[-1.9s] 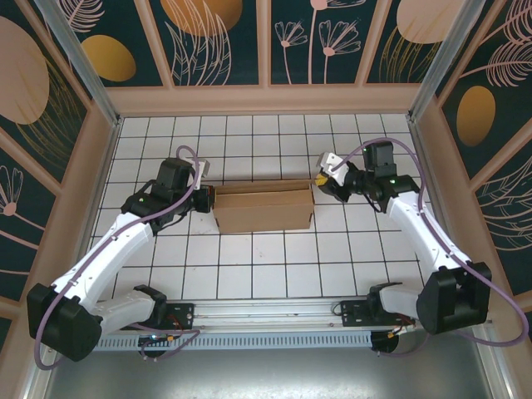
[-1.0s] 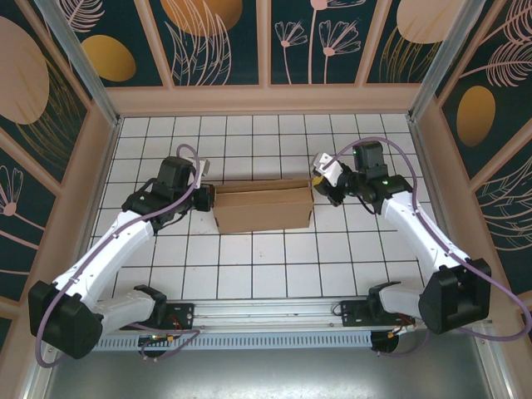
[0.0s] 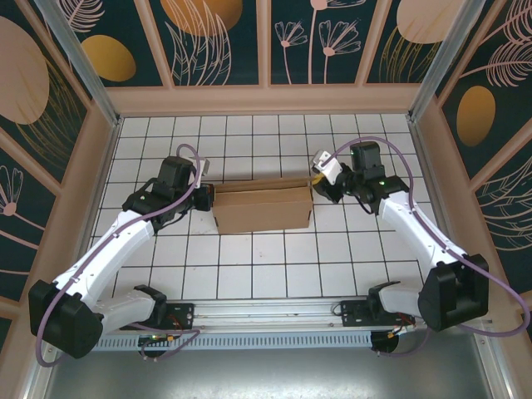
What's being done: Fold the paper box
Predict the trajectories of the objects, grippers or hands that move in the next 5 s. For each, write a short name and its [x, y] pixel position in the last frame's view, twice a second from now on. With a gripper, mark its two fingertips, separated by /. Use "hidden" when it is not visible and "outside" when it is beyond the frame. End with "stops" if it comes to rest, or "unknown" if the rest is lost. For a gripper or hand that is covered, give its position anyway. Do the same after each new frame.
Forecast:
brown cardboard box: [263, 206] [262, 206] [262, 206] [261, 205] [260, 207] [260, 208] [259, 210] [260, 213] [260, 216] stops
robot's right gripper: [313, 183]/[315, 180] [312, 182]/[313, 182] [309, 185]/[310, 184] [308, 184]/[308, 184] [309, 186]/[309, 186] [308, 194]/[308, 194] [308, 201]/[308, 201] [309, 206]/[309, 206] [298, 214]/[312, 207] [314, 207]/[335, 185] [304, 224]/[314, 198]

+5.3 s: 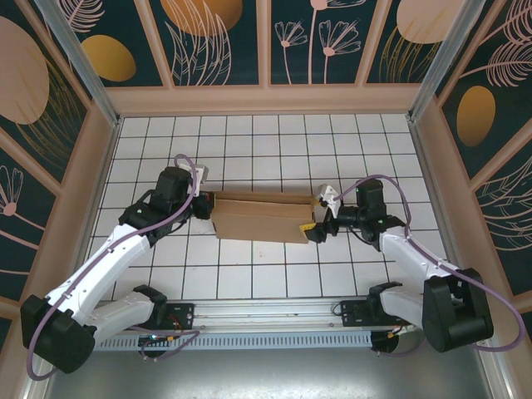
robot's right gripper: [300, 226]/[309, 203] [300, 222]/[305, 206] [298, 221]/[304, 203] [304, 195]/[316, 175] [360, 159]/[369, 159] [315, 201]/[326, 191] [312, 202]/[317, 196] [312, 199]/[315, 195] [313, 198]/[314, 197] [311, 192]/[311, 192] [309, 188]/[309, 188]

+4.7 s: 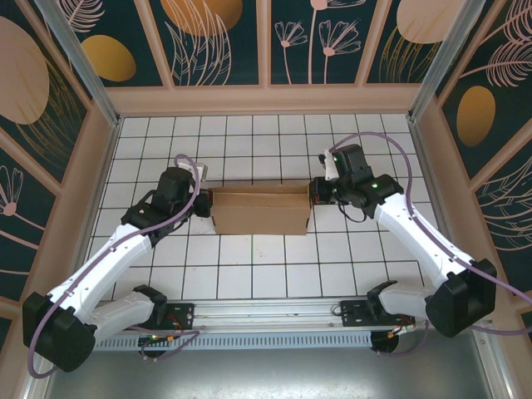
robot's left gripper: [210, 194]/[210, 194] [209, 194]/[210, 194] [210, 194]/[210, 195] [211, 195]/[211, 195] [211, 195]/[211, 195] [212, 198]/[213, 198] [211, 199]/[211, 199] [212, 200]/[213, 200] [212, 200]/[212, 200] [207, 206]/[217, 206] [209, 196]/[219, 196]
robot's right gripper: [310, 191]/[311, 191] [309, 189]/[309, 189] [311, 193]/[311, 193] [313, 193]/[313, 193] [312, 196]/[312, 196] [311, 198]/[311, 197] [306, 205]/[322, 203] [306, 195]/[322, 194] [312, 196]/[319, 197] stops

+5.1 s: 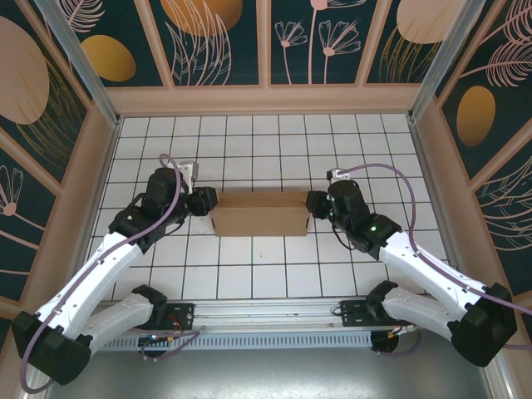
brown cardboard box: [260, 214] [260, 214] [259, 214] [259, 214] [259, 213] [261, 207] [264, 193] [267, 179] [268, 185] [267, 184] [267, 180]
robot's left gripper: [205, 193]/[215, 193] [208, 199]/[217, 197] [207, 205]/[215, 202] [207, 204]/[213, 201] [207, 204]/[213, 201] [214, 199]/[217, 197] [221, 165]/[223, 164] [220, 174]/[222, 173] [217, 205]/[226, 201] [215, 185]/[225, 180] [223, 183]/[228, 180]
robot's right gripper: [310, 195]/[318, 196] [310, 198]/[317, 198] [308, 201]/[315, 202] [307, 200]/[318, 201] [304, 199]/[317, 201] [306, 199]/[311, 201] [313, 156]/[318, 157] [309, 173]/[314, 173] [304, 201]/[317, 201] [303, 187]/[313, 190] [303, 179]/[310, 181]

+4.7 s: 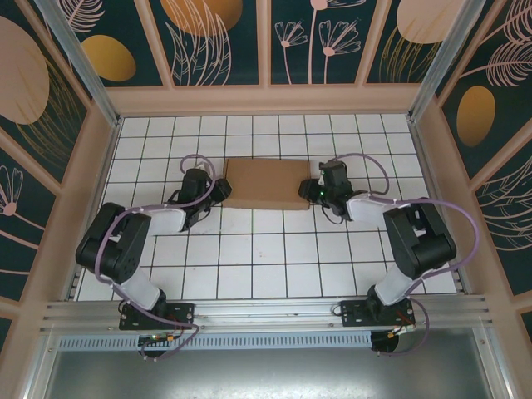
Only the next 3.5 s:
robot's left gripper: [221, 188]/[227, 185] [221, 183]/[231, 178] [177, 137]/[203, 129] [146, 195]/[177, 192] [142, 191]/[172, 186] [141, 182]/[171, 177] stops
robot's right gripper: [302, 188]/[310, 191] [302, 177]/[311, 180] [319, 139]/[346, 143] [338, 181]/[368, 180] [358, 189]/[386, 193] [359, 177]/[387, 180] stops

